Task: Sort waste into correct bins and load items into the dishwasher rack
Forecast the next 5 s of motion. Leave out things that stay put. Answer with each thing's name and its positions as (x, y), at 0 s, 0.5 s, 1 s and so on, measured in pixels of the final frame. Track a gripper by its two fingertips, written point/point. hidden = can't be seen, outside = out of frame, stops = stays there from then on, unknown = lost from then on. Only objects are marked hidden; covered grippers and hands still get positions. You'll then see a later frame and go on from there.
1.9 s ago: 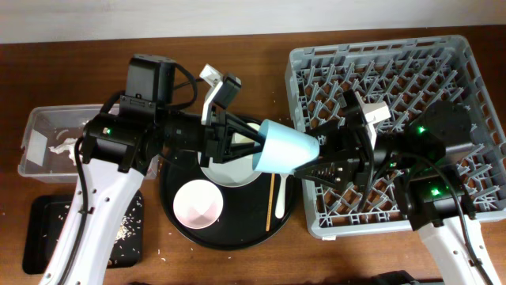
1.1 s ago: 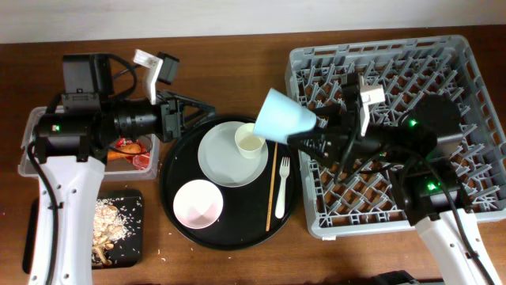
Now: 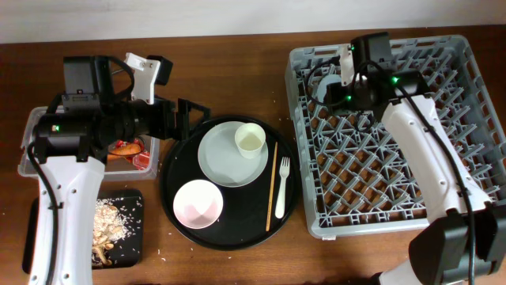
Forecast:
light blue cup: (331, 89) hidden hidden (346, 105) (346, 105) (346, 105) (346, 105) (346, 105) hidden hidden hidden
cream cup: (250, 140) (250, 140) (250, 140) (250, 140) (250, 140) (250, 140) (250, 140) (252, 142) (253, 134) (253, 117) (253, 101)
robot's left gripper: (175, 105)/(208, 112) (176, 111)/(208, 117) (176, 112)/(208, 117) (176, 112)/(208, 117) (176, 112)/(208, 117) (172, 112)/(206, 116) (205, 118)/(230, 117) (233, 143)/(246, 142) (230, 139)/(230, 139) (227, 96)/(227, 96) (236, 95)/(236, 95)
robot's right gripper: (330, 100)/(347, 98) (337, 104)/(354, 101) (337, 109)/(354, 106) (332, 110)/(361, 106) (328, 105)/(353, 101) (329, 92)/(361, 86) (330, 105)/(370, 96) (330, 105)/(370, 96) (330, 105)/(370, 96) (308, 116)/(340, 105) (278, 141)/(279, 110)

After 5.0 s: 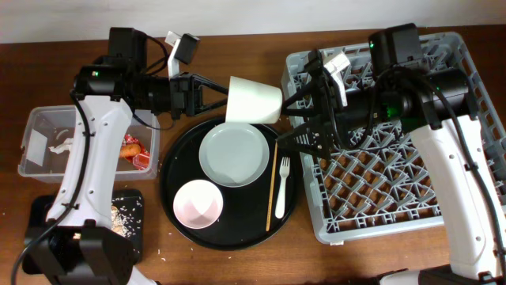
cream cup: (253, 101) (259, 105) (264, 108) (260, 105) (258, 104) (257, 102) (271, 104) (331, 124) (328, 139) (324, 146) (323, 147)
robot's left gripper: (236, 95)/(236, 95) (240, 97)/(240, 97) (241, 98)/(241, 98) (243, 100)/(243, 100) (240, 98)/(240, 98) (241, 104)/(241, 104) (223, 114)/(226, 115) (202, 118)/(206, 118) (199, 119)/(204, 118) (198, 119)/(205, 119) (163, 162)/(168, 162)
robot's right gripper: (278, 141)/(279, 110) (276, 135)/(284, 100) (271, 133)/(272, 98) (282, 121)/(283, 95) (277, 127)/(279, 96) (269, 120)/(269, 101) (275, 106)/(283, 92) (336, 133)/(354, 130) (330, 146)/(347, 143) (324, 144)/(360, 137) (317, 133)/(355, 127)

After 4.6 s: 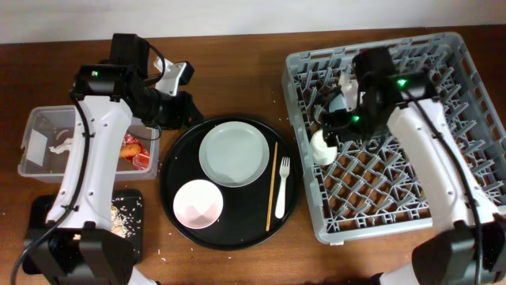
pink bowl: (198, 203) (198, 203) (198, 203) (199, 203) (206, 199) (203, 186) (201, 172) (209, 171) (218, 174) (218, 173) (269, 130)
robot's left gripper: (198, 119)/(202, 119) (164, 174)/(171, 173) (171, 213)/(184, 211) (174, 209)/(184, 208) (183, 206)/(189, 206) (186, 208)/(186, 208) (176, 172)/(176, 172) (182, 177)/(182, 177) (197, 180)/(197, 180) (195, 179)/(196, 179) (144, 142)/(185, 131)
robot's right gripper: (326, 137)/(364, 130) (317, 133)/(354, 127) (317, 133)/(354, 127) (317, 133)/(354, 127) (317, 133)/(354, 127) (317, 133)/(354, 127) (313, 132)/(350, 128) (257, 149)/(270, 144) (233, 166)/(246, 159) (241, 161)/(241, 161) (295, 118)/(295, 118)

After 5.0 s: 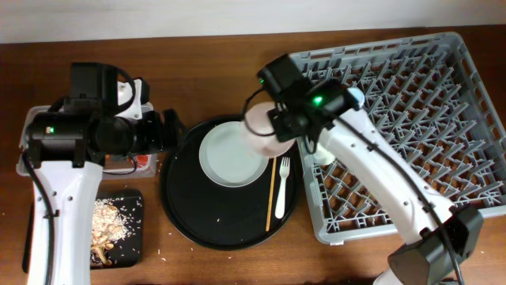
pink bowl: (269, 130) (406, 49) hidden hidden (432, 80) (428, 80) hidden hidden (394, 91) (387, 99) (387, 99)
robot's right gripper: (295, 118)/(295, 118) (437, 37)/(437, 37) (444, 61)/(444, 61) (432, 62)/(433, 62) (442, 70)/(442, 70) (423, 72)/(427, 69) (400, 66)/(418, 56) (460, 77)/(461, 77) (412, 86)/(412, 86) (418, 71)/(418, 71) (396, 87)/(396, 87)

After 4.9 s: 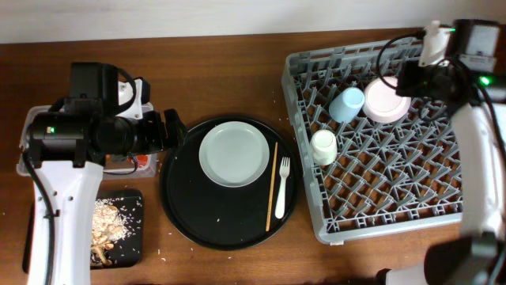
white plastic fork: (282, 188) (282, 188) (282, 188) (282, 188) (282, 188) (282, 188) (282, 188) (282, 188) (300, 182) (329, 172) (358, 163)
robot's right gripper: (402, 77)/(402, 77) (417, 94)/(417, 94) (403, 82)/(409, 82) (316, 136)/(328, 136) (270, 184)/(278, 183) (276, 185)/(284, 185) (277, 183)/(288, 184) (283, 185)/(286, 185) (277, 176)/(278, 176) (317, 139)/(317, 139) (366, 151)/(366, 151)

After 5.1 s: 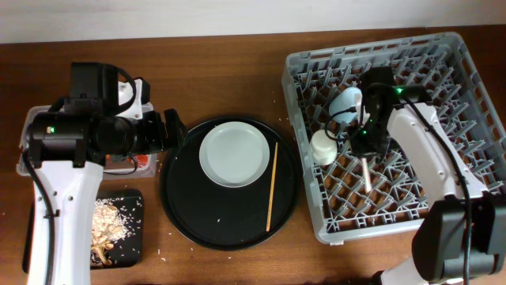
wooden chopstick: (272, 187) (272, 187) (272, 187) (272, 187) (272, 187) (270, 183) (287, 179) (334, 173) (382, 168) (391, 148) (395, 143)
robot's right gripper: (362, 153)/(369, 152) (340, 144)/(347, 144) (251, 168)/(258, 167) (269, 168)/(280, 171) (272, 179)/(282, 181) (276, 181)/(277, 181) (288, 159)/(288, 159) (379, 148)/(380, 148) (377, 158)/(378, 158) (387, 136)/(387, 136) (389, 132)/(389, 132)

